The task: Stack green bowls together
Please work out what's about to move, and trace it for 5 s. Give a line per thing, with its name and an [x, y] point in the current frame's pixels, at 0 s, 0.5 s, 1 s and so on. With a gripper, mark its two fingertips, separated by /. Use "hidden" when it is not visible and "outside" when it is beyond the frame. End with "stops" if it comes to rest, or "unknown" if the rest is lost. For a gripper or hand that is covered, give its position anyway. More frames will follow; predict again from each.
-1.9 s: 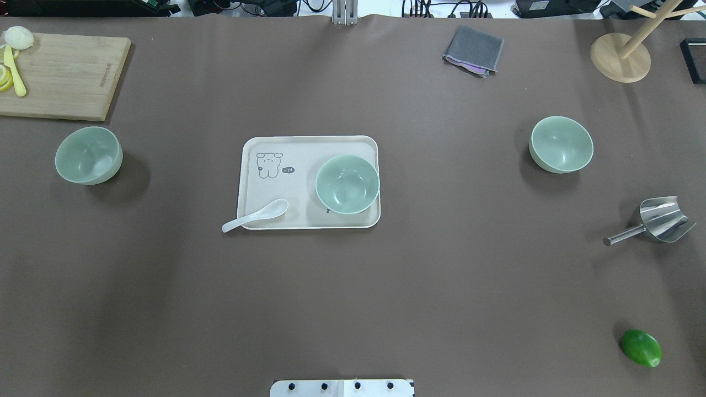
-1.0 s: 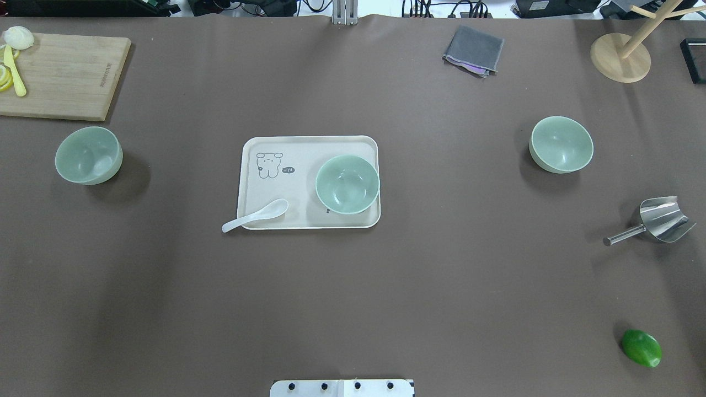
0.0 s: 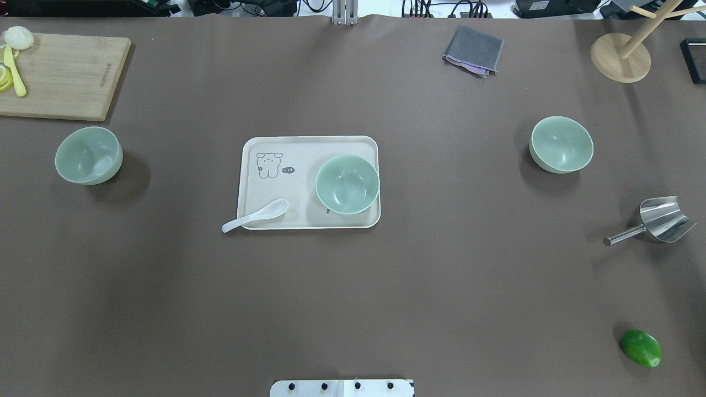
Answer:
pale green bowl: [89, 156] [89, 156] [89, 156] [89, 156] [89, 156] [89, 156] [87, 156] [93, 152] [134, 146] [216, 146] [286, 153]
robot's left gripper: outside outside outside/[13, 112] [27, 132]/[63, 132] [43, 144]/[74, 145] [51, 150]/[67, 151] [55, 154]/[59, 155] [62, 152]/[64, 152] [85, 132]/[87, 132] [171, 132]/[173, 132] [257, 157]/[259, 156]

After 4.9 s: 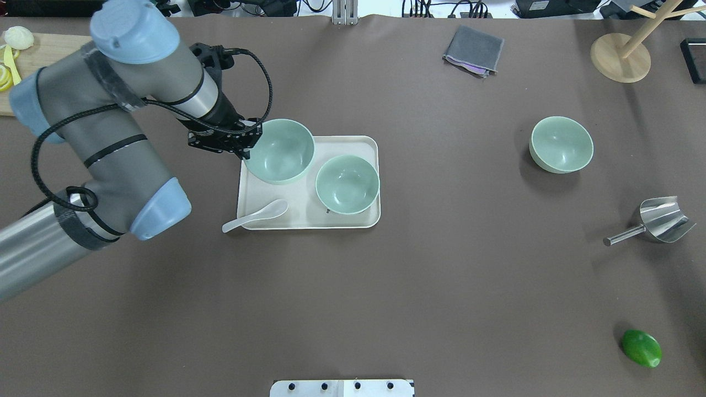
pale green bowl: [279, 151] [318, 164] [344, 175] [347, 182] stops
robot's left gripper: [245, 154]/[247, 154] [300, 166]/[302, 165] [310, 181]/[312, 180] [311, 187]/[313, 187] [315, 184]/[317, 183] [307, 179]/[324, 176] [261, 158]/[303, 153] [132, 125]/[174, 132] [6, 112]/[47, 121] outside/[23, 138] outside/[23, 138]
robot's right gripper: outside outside outside outside outside outside outside [674, 110]/outside [609, 118]/[653, 124] [596, 131]/[633, 136] [583, 135]/[607, 140]

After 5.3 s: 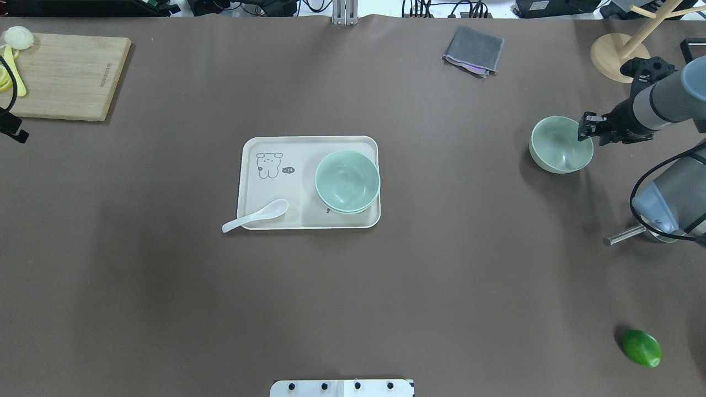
pale green bowl: [561, 144] [561, 144] [561, 144] [559, 145] [517, 138] [461, 130] [402, 146] [366, 169] [353, 171] [345, 172] [346, 172]
robot's right gripper: [580, 136]/[601, 141] [584, 142]/[597, 145] [585, 148]/[596, 151] [586, 151]/[588, 151] [560, 136]/[562, 137] [490, 133]/[492, 133] [431, 153]/[433, 154] [396, 178]/[398, 179] [378, 179]/[380, 179] stops

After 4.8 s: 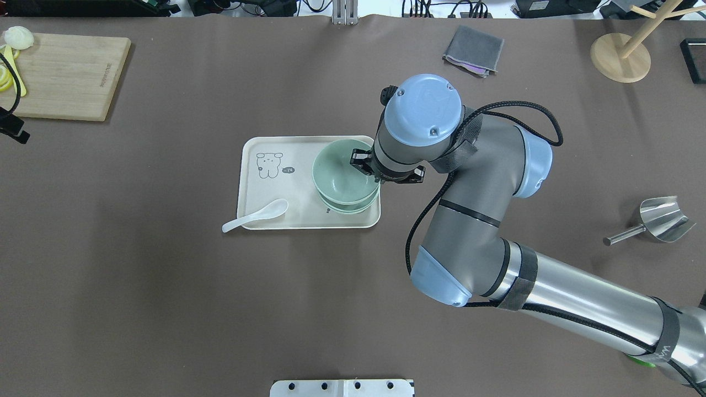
robot's left gripper: outside/[24, 138] outside/[24, 139] outside/[24, 139] outside/[24, 140] outside/[24, 140] outside/[22, 143] outside/[9, 155] outside outside outside outside
robot's right gripper: [379, 177]/[382, 178] [380, 178]/[383, 178] [376, 177]/[378, 177] [379, 183]/[381, 183] [366, 177]/[389, 183] [386, 139]/[428, 152] [478, 102]/[522, 108] [597, 99]/[642, 96] outside outside outside

